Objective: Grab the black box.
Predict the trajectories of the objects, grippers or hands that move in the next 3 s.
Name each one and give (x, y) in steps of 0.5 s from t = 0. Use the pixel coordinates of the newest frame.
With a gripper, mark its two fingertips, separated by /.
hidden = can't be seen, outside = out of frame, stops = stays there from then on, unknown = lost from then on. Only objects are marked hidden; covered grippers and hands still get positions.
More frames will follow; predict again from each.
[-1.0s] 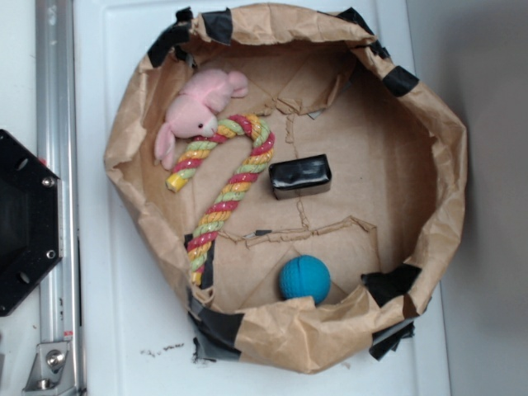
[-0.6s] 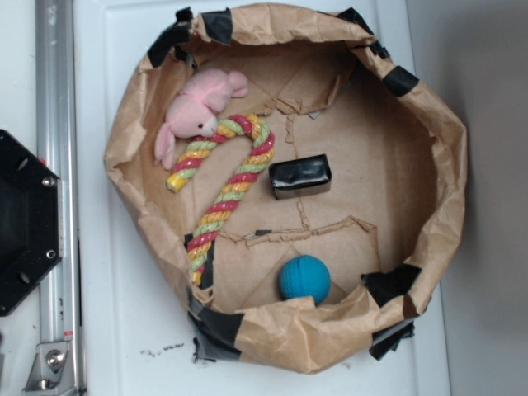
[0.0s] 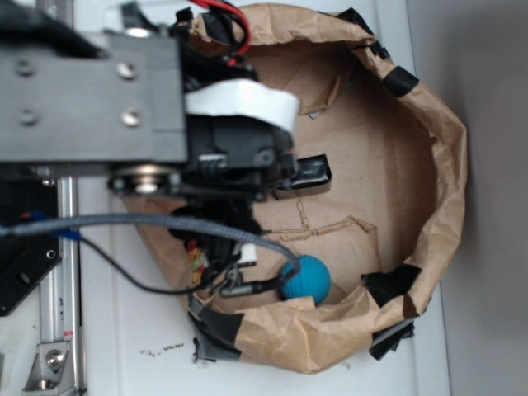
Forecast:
black box: (300, 177) (300, 177) (300, 177) (294, 182) (287, 188) hidden (289, 184)
multicolored rope candy cane: (221, 190) (221, 190) (221, 190) (221, 190) (221, 190) (221, 190) (233, 194)
blue ball: (304, 280) (304, 280) (304, 280) (304, 280) (304, 280) (304, 280) (327, 275)
black robot gripper: (213, 235)/(214, 128) (259, 214)/(259, 128) (324, 199)/(318, 134) (314, 200)/(309, 123) (304, 202)/(301, 111) (266, 224)/(266, 139) (311, 215)/(305, 150)

